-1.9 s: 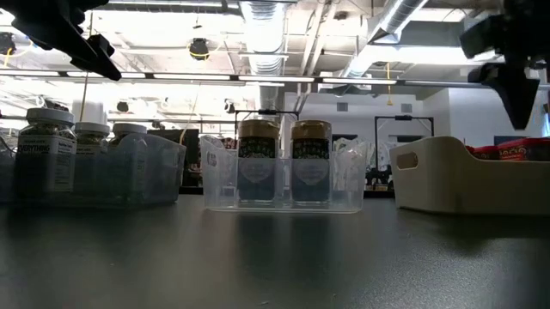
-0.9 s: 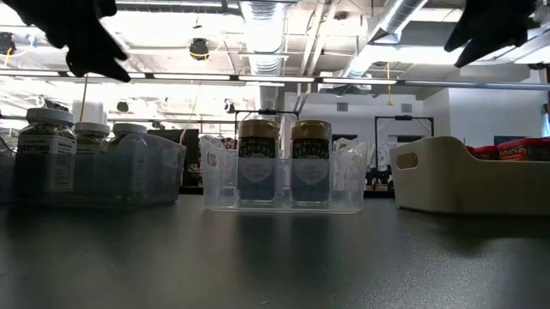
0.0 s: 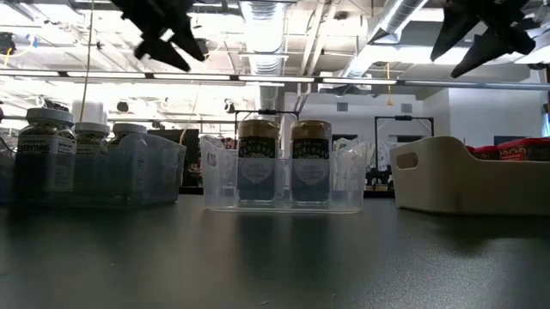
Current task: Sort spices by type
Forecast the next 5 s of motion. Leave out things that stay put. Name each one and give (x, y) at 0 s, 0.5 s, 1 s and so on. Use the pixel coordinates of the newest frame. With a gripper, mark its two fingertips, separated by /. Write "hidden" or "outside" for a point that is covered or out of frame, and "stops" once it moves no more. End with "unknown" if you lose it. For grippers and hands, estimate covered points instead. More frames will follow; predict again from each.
robot's left gripper: (192, 67)/(204, 59) (235, 86)/(248, 79) (280, 93)/(294, 87) (286, 118)/(299, 110) (279, 126)/(288, 120) (272, 144)/(281, 140) (277, 147)/(285, 144) (281, 136)/(285, 135) (281, 137)/(280, 138) (277, 148)/(278, 147) (281, 146)/(285, 145)
robot's right gripper: (431, 68)/(454, 85) (451, 80)/(466, 98) (477, 64)/(480, 91) (479, 73)/(483, 97) (478, 72)/(483, 97) (478, 73)/(483, 97) (478, 74)/(484, 98) (478, 74)/(484, 98) (479, 77)/(485, 100) stops

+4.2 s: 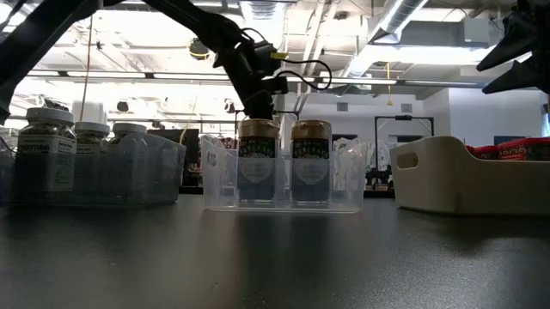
robot's left gripper: (278, 138)/(278, 138) (281, 147)/(284, 146) (282, 145)/(285, 145) (282, 145)/(286, 145) (279, 149)/(283, 147) (272, 153)/(273, 152) (269, 155)/(274, 151) (267, 162)/(275, 158) (270, 164)/(279, 161) (271, 171)/(280, 170) (273, 169)/(282, 168)

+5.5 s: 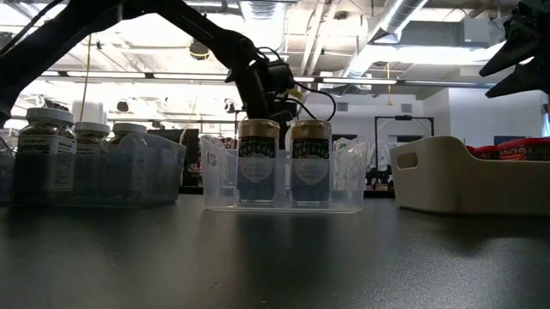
white-lidded everything seasoning jar: (278, 171) (278, 171) (278, 171) (278, 171) (279, 170) (278, 144) (259, 100) (216, 63) (157, 62) (118, 96) (111, 120)
robot's left gripper: (275, 162)/(285, 161) (270, 164)/(280, 163) (271, 164)/(279, 163) (272, 164)/(277, 163) (273, 164)/(280, 163) (279, 142)/(285, 140) (259, 95)/(262, 91) (223, 55)/(221, 47) (169, 54)/(159, 44) (125, 91)/(107, 82) (125, 112)/(103, 105)

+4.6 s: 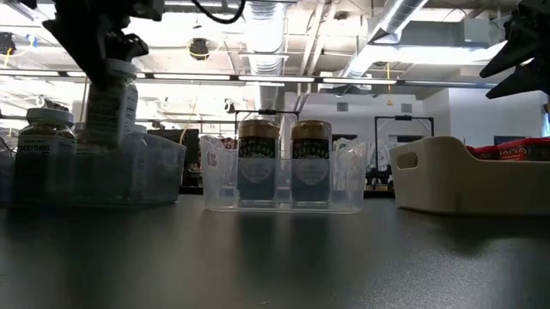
white-lidded everything seasoning jar: (112, 105) (111, 123) (106, 137) (101, 144) (104, 152) (105, 156) stops
robot's left gripper: (123, 98)/(104, 91) (119, 118)/(96, 112) (120, 127)/(100, 120) (107, 141)/(84, 136) (113, 142)/(89, 138) (117, 149)/(94, 145) (115, 150)/(95, 145) (114, 152)/(90, 147) (115, 152)/(90, 147) (118, 151)/(86, 145) (133, 116)/(104, 104)

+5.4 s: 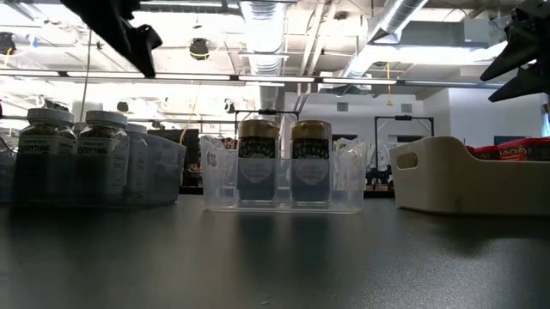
robot's left gripper: (151, 78)/(125, 59) (159, 61)/(136, 38) (173, 52)/(150, 29) (177, 49)/(153, 27) (180, 49)/(160, 28) (187, 43)/(170, 20) (193, 39)/(178, 14) (193, 40)/(180, 16) (193, 40)/(180, 16) (187, 55)/(172, 34) (157, 67)/(137, 49)
robot's right gripper: (483, 87)/(492, 108) (481, 82)/(489, 104) (456, 43)/(449, 66) (423, 65)/(416, 85) (418, 82)/(407, 99) (441, 81)/(423, 99) (453, 76)/(431, 94) (454, 95)/(430, 112) (453, 113)/(429, 126) stops

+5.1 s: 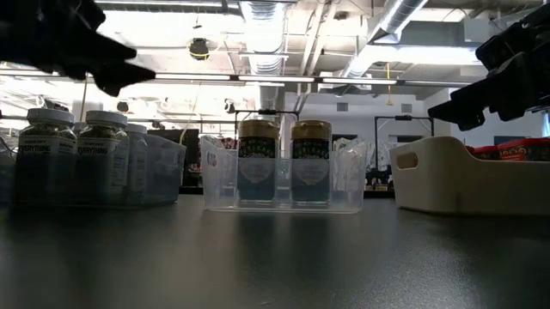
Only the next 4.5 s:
robot's left gripper: (154, 72)/(135, 55) (140, 64)/(113, 47) (141, 65)/(114, 50) (141, 88)/(116, 77) stops

